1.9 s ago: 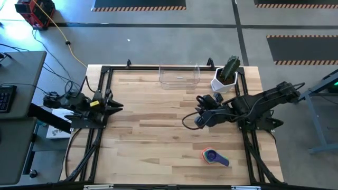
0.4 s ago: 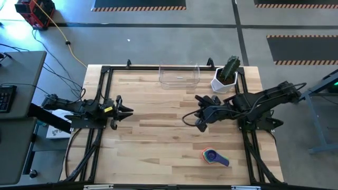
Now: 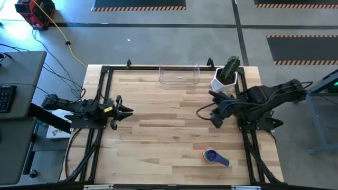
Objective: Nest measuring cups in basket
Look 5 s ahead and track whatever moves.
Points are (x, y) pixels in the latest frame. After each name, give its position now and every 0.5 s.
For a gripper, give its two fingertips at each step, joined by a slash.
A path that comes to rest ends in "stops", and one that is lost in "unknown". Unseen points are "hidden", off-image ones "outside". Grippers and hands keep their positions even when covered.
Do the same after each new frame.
stack of colorful measuring cups: (214, 157) (214, 157) (214, 157) (214, 157) (214, 157) (214, 157) (214, 157) (214, 157) (214, 157) (211, 154) (205, 144)
robot's right gripper: (209, 114)/(211, 112) (225, 127)/(227, 125) (229, 140)/(231, 138) (227, 150)/(230, 144) (224, 163)/(229, 153) (225, 168)/(228, 157) (226, 170)/(229, 159) (222, 166)/(225, 155) (220, 165)/(223, 155) (219, 160)/(220, 156) (212, 151)/(214, 147)

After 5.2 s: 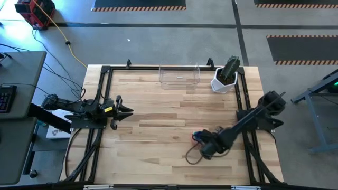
stack of colorful measuring cups: (201, 139) (194, 124) (187, 108) (179, 92) (172, 75) (174, 76) (176, 77) (178, 78) stops
robot's right gripper: (208, 146)/(211, 142) (201, 131)/(203, 128) (195, 119)/(197, 116) (189, 113)/(191, 110) (181, 87)/(184, 84) (181, 77)/(183, 74) (182, 82)/(184, 79) (182, 83)/(185, 79) (181, 82)/(186, 75) (176, 77)/(182, 70) (193, 94)/(197, 86)

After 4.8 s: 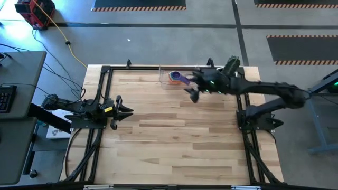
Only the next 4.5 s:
robot's right gripper: (183, 87)/(187, 79) (206, 102)/(208, 95) (213, 110)/(213, 102) stops

